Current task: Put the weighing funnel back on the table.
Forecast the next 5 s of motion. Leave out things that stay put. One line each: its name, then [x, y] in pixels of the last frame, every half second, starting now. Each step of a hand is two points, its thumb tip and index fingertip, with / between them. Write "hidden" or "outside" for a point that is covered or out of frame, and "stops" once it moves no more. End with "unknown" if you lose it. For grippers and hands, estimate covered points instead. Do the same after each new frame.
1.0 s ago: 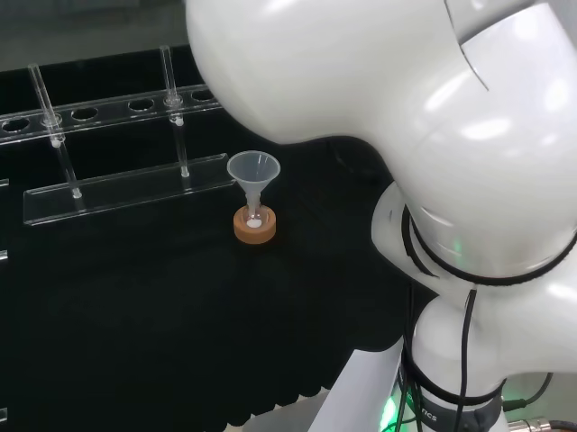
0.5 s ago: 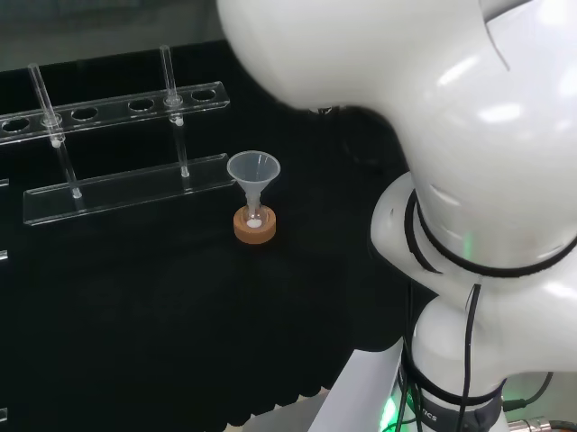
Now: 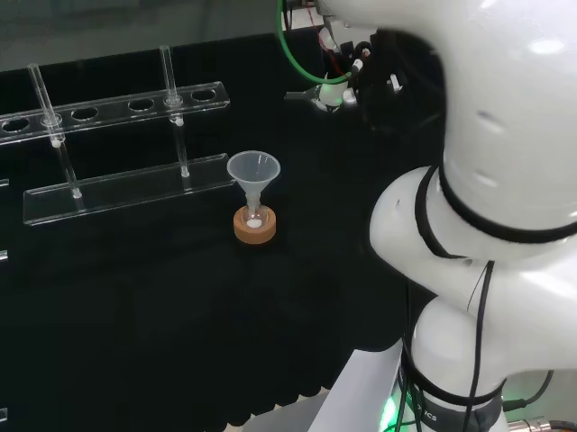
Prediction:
glass weighing funnel: [316, 97] [312, 90] [303, 101] [300, 118] [301, 128] [298, 137] [293, 143] [291, 148] [289, 150] stops
robot hand: [330, 102]/[334, 104] [326, 95]/[331, 97] [316, 106]/[322, 107] [311, 121]/[317, 121] [312, 130]/[318, 130] [309, 139]/[315, 139] [305, 145]/[311, 145] [302, 149]/[309, 149] [300, 150]/[307, 150] stops

